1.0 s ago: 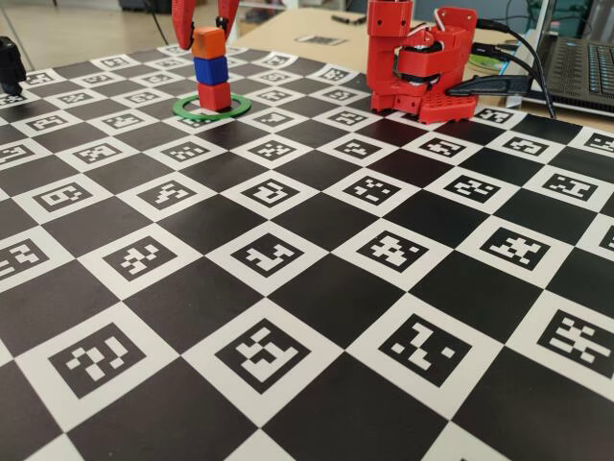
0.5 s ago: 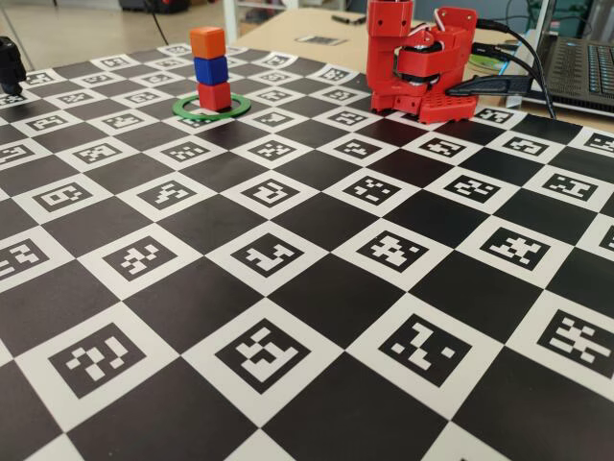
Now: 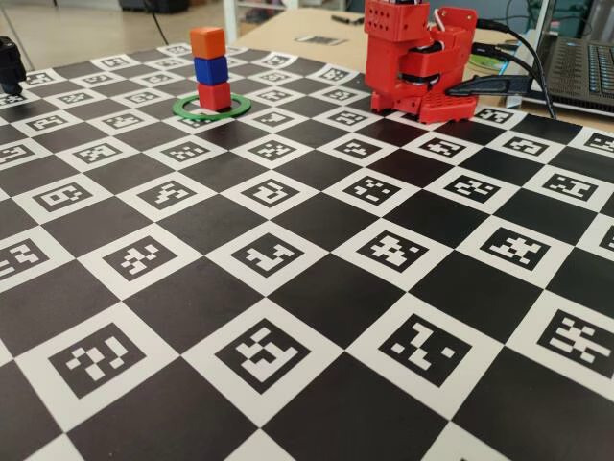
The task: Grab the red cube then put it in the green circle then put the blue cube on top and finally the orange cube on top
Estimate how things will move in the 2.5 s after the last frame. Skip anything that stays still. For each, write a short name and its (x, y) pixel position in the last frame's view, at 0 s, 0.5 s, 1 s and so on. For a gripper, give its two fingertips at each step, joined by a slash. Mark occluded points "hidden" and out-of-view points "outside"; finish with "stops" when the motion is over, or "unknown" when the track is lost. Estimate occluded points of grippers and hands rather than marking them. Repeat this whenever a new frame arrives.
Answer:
red robot gripper: outside (286, 104)/(292, 104) (310, 130)/(315, 131) (316, 130)/(321, 131) (320, 131)/(326, 132) (325, 132)/(332, 132)

